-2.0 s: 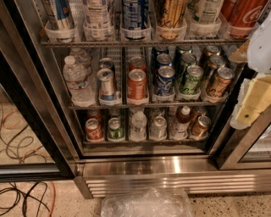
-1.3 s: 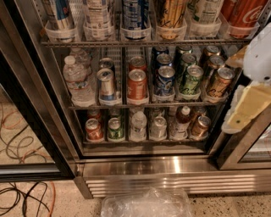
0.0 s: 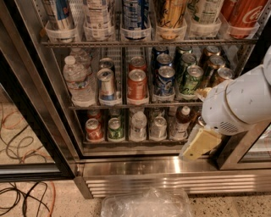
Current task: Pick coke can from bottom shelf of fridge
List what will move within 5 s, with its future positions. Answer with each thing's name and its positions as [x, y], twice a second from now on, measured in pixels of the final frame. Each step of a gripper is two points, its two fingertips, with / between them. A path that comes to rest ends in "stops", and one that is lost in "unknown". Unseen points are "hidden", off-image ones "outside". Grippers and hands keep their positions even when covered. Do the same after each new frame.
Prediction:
robot gripper: [181, 158]/[196, 92] [165, 164]/[182, 100] [150, 171]/[169, 112] [144, 174]/[165, 117] [134, 176]/[161, 125] [119, 180]/[151, 137] [103, 187]/[137, 147] [100, 190]/[134, 147] [92, 195]/[125, 150] [88, 198]/[120, 152] [90, 198]/[123, 154]

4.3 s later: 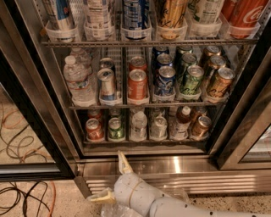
robot gripper: [87, 199]/[119, 151] [89, 198]/[122, 153] [91, 197]/[125, 155] [93, 195]/[127, 156] [93, 195]/[127, 156] [93, 195]/[127, 156] [97, 187]/[130, 154] [95, 188]/[129, 156] [90, 188]/[125, 156] [85, 188]/[121, 155] [82, 187]/[119, 153]

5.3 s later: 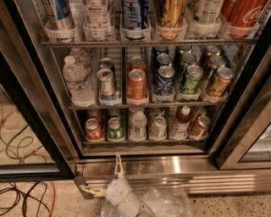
robot gripper: [80, 186]/[117, 153] [79, 180]/[117, 149] [77, 174]/[117, 145] [76, 168]/[117, 141] [79, 162]/[117, 138] [81, 155]/[117, 136] [82, 153]/[114, 135] [84, 151]/[110, 136] [88, 146]/[104, 138] [84, 145]/[103, 135] [80, 145]/[102, 131]

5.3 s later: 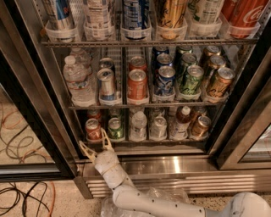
robot gripper: [80, 141]/[102, 128] [80, 137]/[102, 125] [79, 133]/[102, 122] [80, 129]/[101, 120] [81, 127]/[100, 119] [83, 126]/[99, 119] [83, 126]/[100, 119] [82, 125]/[99, 118] [80, 124]/[97, 117] [80, 126]/[97, 118] [86, 132]/[101, 123]

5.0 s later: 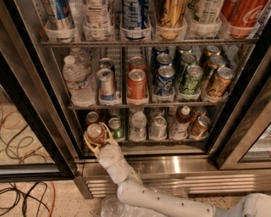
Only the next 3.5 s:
red coke can: [97, 134] [96, 142] [96, 146] [96, 149] [97, 150] [101, 151] [105, 153] [107, 153]
red coke can: [94, 122] [93, 127] stops
robot gripper: [86, 132]/[101, 123] [85, 142]/[100, 130] [84, 148]/[99, 134] [84, 152]/[99, 136] [84, 153]/[99, 136] [88, 156]/[102, 137] [92, 160]/[106, 139] [94, 160]/[108, 139]

